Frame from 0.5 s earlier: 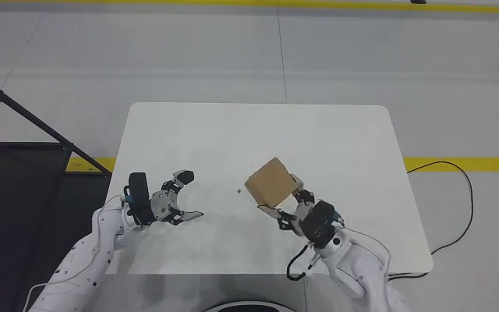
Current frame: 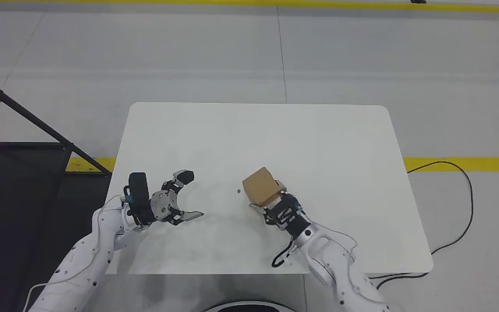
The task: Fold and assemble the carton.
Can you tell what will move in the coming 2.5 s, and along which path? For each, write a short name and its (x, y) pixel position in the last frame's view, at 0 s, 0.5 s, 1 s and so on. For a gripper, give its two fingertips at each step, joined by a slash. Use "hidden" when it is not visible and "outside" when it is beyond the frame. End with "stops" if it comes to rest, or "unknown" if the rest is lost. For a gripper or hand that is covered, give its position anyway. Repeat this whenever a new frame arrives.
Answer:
robot's right gripper: (250, 203)/(275, 182) (248, 207)/(271, 186) (244, 218)/(277, 186) (261, 213)/(299, 179) (288, 190)/(332, 165) (291, 188)/(335, 163)

